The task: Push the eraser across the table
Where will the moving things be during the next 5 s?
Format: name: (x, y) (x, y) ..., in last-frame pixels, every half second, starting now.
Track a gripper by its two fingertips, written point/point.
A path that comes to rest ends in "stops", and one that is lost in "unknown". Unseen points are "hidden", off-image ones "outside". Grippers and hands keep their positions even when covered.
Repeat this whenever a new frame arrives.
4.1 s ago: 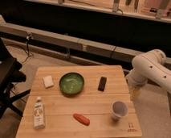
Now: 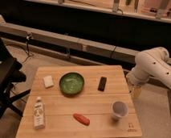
robot's right gripper: (133, 99)/(128, 80) (133, 99)/(128, 79) (133, 98)/(128, 79) (133, 98)/(128, 79) (133, 98)/(128, 79) (132, 96)/(128, 81) (119, 82)/(119, 79) (116, 78)/(116, 77) (116, 80)/(116, 79) (116, 79)/(116, 78) (114, 79)/(114, 78)

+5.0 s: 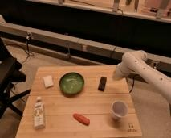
robot's right gripper: (114, 79)/(114, 78) (114, 81)/(114, 80) (113, 81)/(113, 80) (112, 82)/(112, 81) (111, 82)/(111, 82) (110, 83)/(110, 82) (109, 83)/(108, 82) (108, 84)/(107, 83) (106, 84)/(105, 83) (105, 84)/(104, 83) (104, 84)/(104, 83)

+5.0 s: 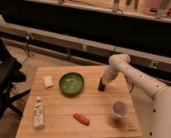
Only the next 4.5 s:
black rectangular eraser: (102, 84) (102, 84) (101, 84) (100, 84) (100, 84) (99, 84) (98, 84) (98, 84) stops
robot's right gripper: (104, 84)/(104, 83) (106, 85)/(106, 85) (107, 87)/(107, 86) (107, 87)/(107, 86) (105, 87)/(105, 86) (103, 87)/(102, 86) (101, 87)/(101, 86) (100, 87)/(100, 87) (99, 88)/(99, 87) (98, 88)/(98, 88)

